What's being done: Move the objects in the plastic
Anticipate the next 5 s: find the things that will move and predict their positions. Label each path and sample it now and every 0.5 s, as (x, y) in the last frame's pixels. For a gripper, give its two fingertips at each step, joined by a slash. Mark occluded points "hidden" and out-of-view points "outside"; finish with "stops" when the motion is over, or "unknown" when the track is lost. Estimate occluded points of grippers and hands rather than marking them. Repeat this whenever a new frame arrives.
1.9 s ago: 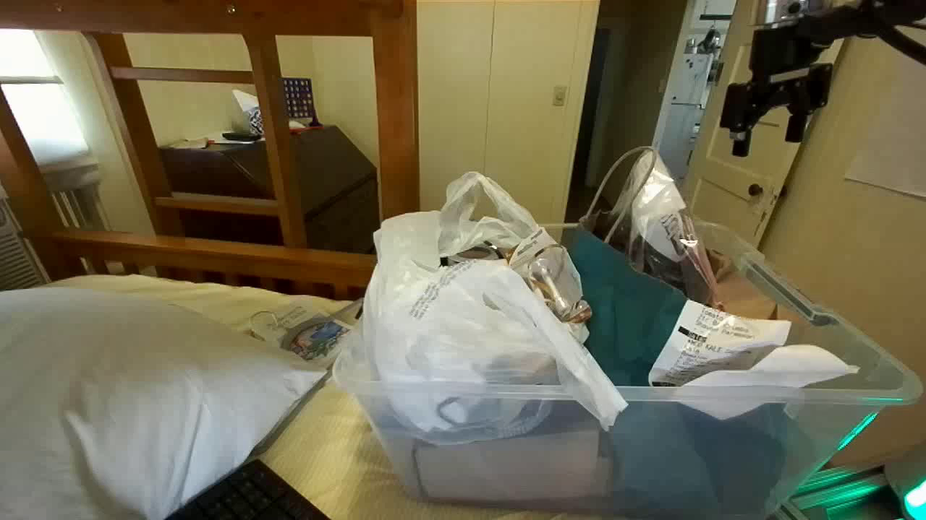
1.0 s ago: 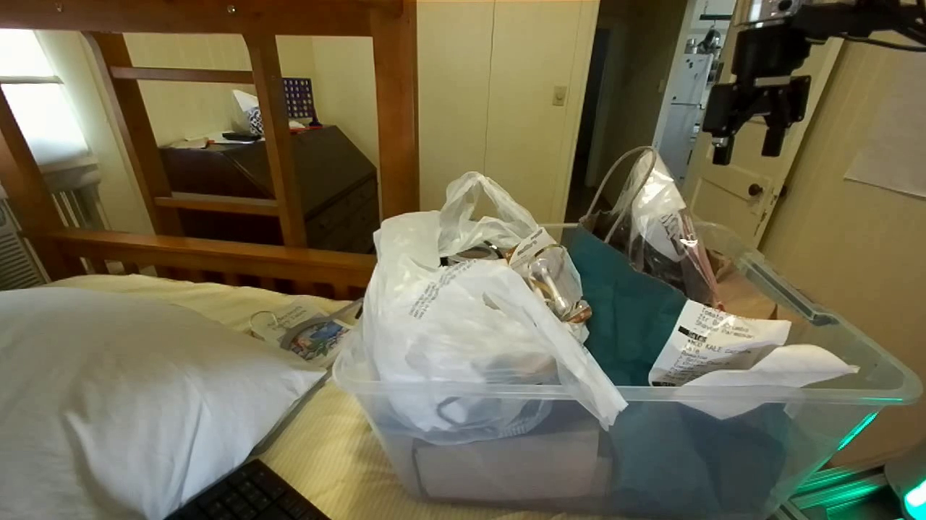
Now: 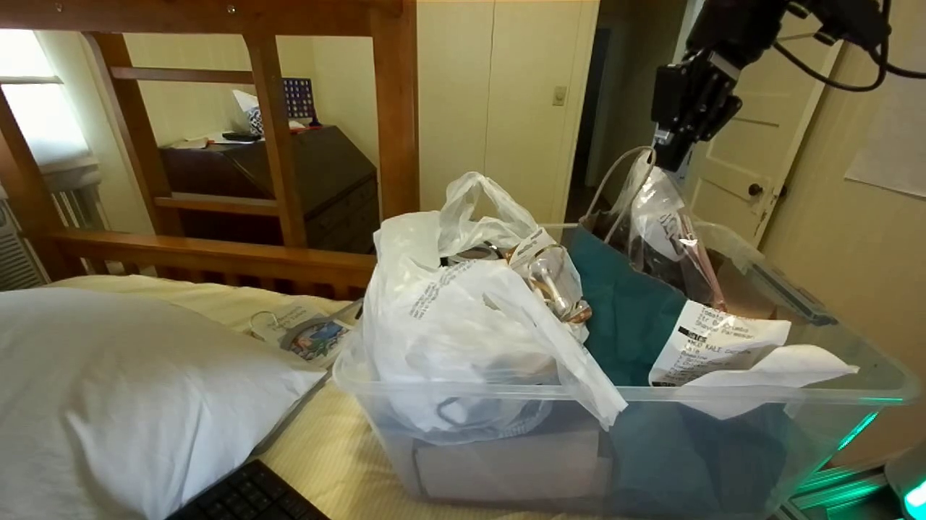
clear zip bag with red seal: (666, 235) (661, 251) (651, 269) (639, 293) hidden (632, 256) stops
gripper: (669, 170)/(656, 166) (645, 211)/(645, 211) (624, 249)/(623, 249) (611, 289)/(611, 289) (605, 299)/(605, 299) (618, 262)/(617, 263) (638, 185)/(636, 185) (644, 138)/(622, 138) (621, 142)/(578, 144) (581, 194)/(542, 201) (555, 231)/(534, 235)

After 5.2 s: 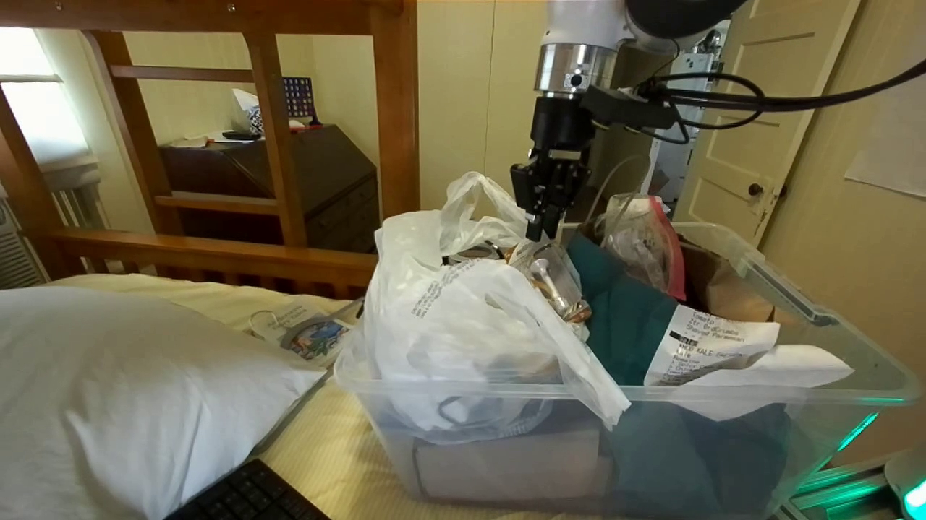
blister pack of white hardware: (550, 285) (548, 286) (540, 278) (510, 253) (493, 238) (486, 218) (472, 178) (465, 170) (443, 151) (459, 163) (467, 197)
gripper: (547, 237)/(533, 240) (535, 244)/(533, 244) (511, 231)/(510, 231) (480, 203)/(480, 203) (462, 185)/(462, 185) (472, 172)/(471, 172) (471, 124)/(471, 124) (463, 114)/(463, 114) (455, 106)/(454, 105) (471, 116)/(471, 116) (480, 148)/(480, 148)

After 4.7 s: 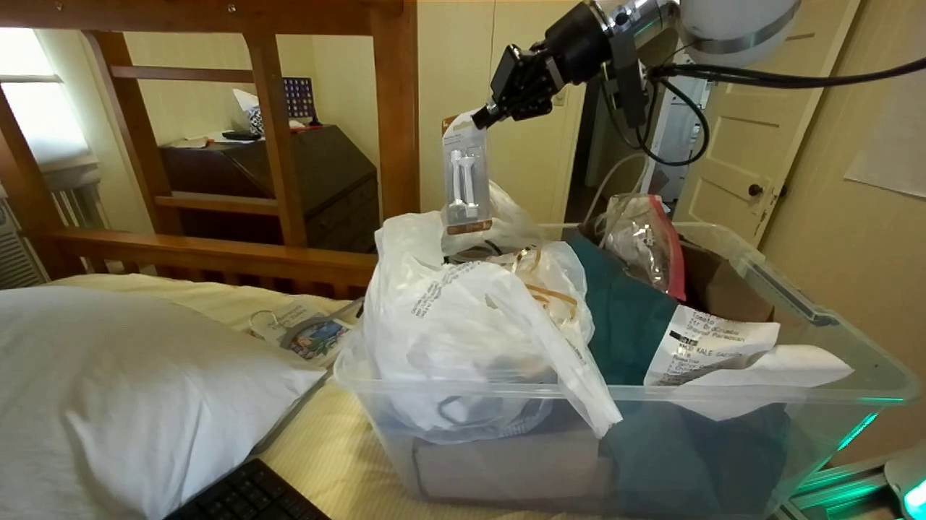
blister pack of white hardware: (466, 173) (467, 209) (464, 242) (468, 281) (474, 298) (473, 295) stops
gripper: (477, 126)/(476, 126) (478, 158)/(477, 157) (471, 193)/(470, 193) (473, 239)/(473, 238) (486, 261)/(485, 260) (484, 261)/(479, 256) (486, 186)/(468, 171) (513, 159)/(487, 155) (496, 184)/(479, 186) (483, 192)/(479, 192) (499, 189)/(499, 189)

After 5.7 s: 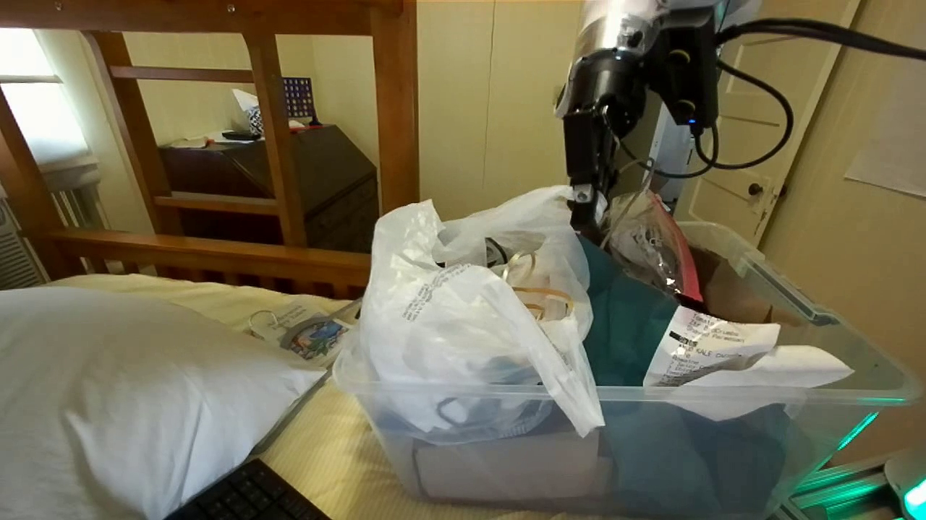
gripper: (583, 231)/(583, 231) (597, 285)/(592, 282) (645, 218)/(627, 213) (641, 167)/(611, 173) (615, 161)/(583, 158) (607, 143)/(592, 116) (619, 134)/(651, 76) (607, 202)/(637, 170) (555, 285)/(580, 286) (526, 318)/(545, 336) (518, 357)/(526, 373)

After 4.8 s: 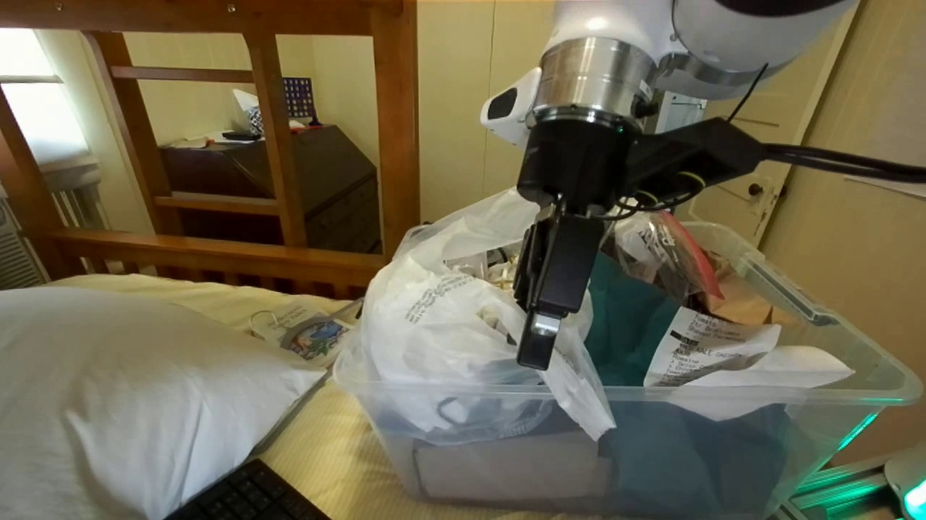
clear zip bag with red seal: (663, 254) (663, 254) (663, 254) (663, 254) (665, 254) (674, 257) stops
gripper: (519, 343)/(531, 363) (513, 346)/(516, 352) (524, 278)/(524, 278) (558, 199)/(558, 199) (581, 210)/(581, 210) (614, 274)/(614, 274) (620, 267)/(617, 274) (614, 169)/(615, 173) (574, 141)/(575, 152) (479, 213)/(480, 225) (414, 211)/(414, 212)

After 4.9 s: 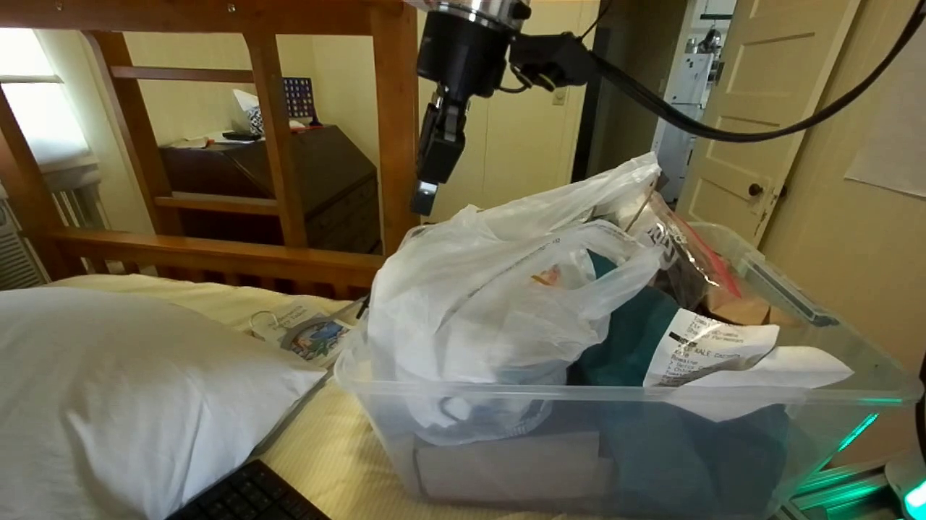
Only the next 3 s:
gripper: (421, 212)/(421, 212) (402, 228)/(402, 228) (419, 245)/(419, 246) (455, 276)/(455, 276) (490, 307)/(490, 307) (511, 314)/(511, 314) (482, 245)/(486, 254)

